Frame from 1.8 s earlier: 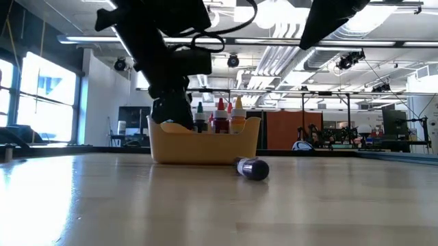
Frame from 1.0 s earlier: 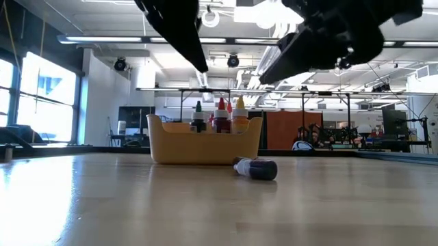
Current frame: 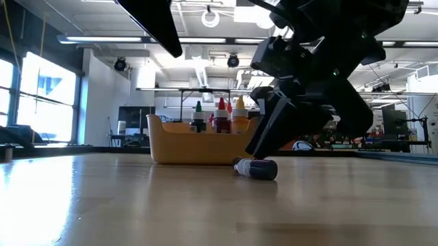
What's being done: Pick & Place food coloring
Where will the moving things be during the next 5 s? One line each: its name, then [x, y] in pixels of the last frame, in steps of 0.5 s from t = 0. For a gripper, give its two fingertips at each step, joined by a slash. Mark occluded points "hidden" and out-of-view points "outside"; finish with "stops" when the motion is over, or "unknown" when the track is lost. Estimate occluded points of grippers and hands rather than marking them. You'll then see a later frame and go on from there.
dark food coloring bottle: [244, 164] [243, 164] [243, 164] [242, 165] [242, 165] [242, 165] [242, 165] [242, 165] [239, 165] [227, 146] [211, 113]
white-tipped food coloring bottle: hidden hidden hidden [268, 156] [218, 97] hidden hidden hidden hidden hidden hidden
robot's left gripper: [180, 56]/[181, 55] [180, 56]/[181, 54] [179, 57]/[179, 55] [178, 57]/[180, 55] [175, 39]/[179, 34] [180, 29]/[184, 23] [182, 28]/[186, 23] [188, 25]/[193, 19] stops
robot's right gripper: [256, 154]/[249, 149] [255, 154]/[251, 152] [272, 168]/[267, 164] [261, 160]/[258, 158] [199, 73]/[202, 73] [202, 93]/[206, 93] [215, 102]/[214, 104] [250, 140]/[252, 139] [247, 171]/[249, 168] [248, 174]/[247, 169] [222, 121]/[222, 120]

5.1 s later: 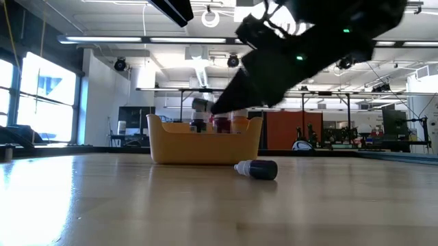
purple food coloring bottle: [257, 169] [257, 169] [257, 169] [257, 169] [257, 169] [257, 169] [257, 169] [254, 170] [230, 137] [206, 115] [197, 122]
dark food coloring bottle: [207, 106] [194, 125] hidden hidden hidden hidden hidden hidden hidden hidden hidden
robot's left gripper: [186, 26]/[192, 20] [186, 26]/[192, 21] [186, 26]/[192, 21] [187, 25]/[193, 20] [207, 51]/[206, 44] [248, 99]/[244, 96] [258, 160]/[253, 164] [260, 181]/[256, 186] [247, 148]/[246, 151] [210, 103]/[211, 107] [199, 125]/[201, 129]
robot's right gripper: [216, 111]/[217, 110] [201, 109]/[204, 110] [203, 96]/[204, 99] [265, 130]/[266, 130] [286, 137]/[283, 140] [318, 49]/[317, 54] [320, 31]/[321, 37] stops

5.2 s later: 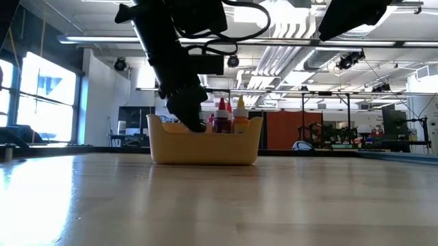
robot's left gripper: [197, 127]/[199, 131] [195, 129]/[197, 136] [160, 71]/[160, 73] outside [122, 9]/outside [98, 38]/[80, 29] [96, 50]/[76, 41] [95, 55]/[75, 47] [97, 54]/[79, 44] stops
robot's right gripper: [321, 32]/[321, 38] [336, 32]/[332, 40] outside outside outside outside [417, 4]/[394, 15] [417, 8]/[394, 18] stops

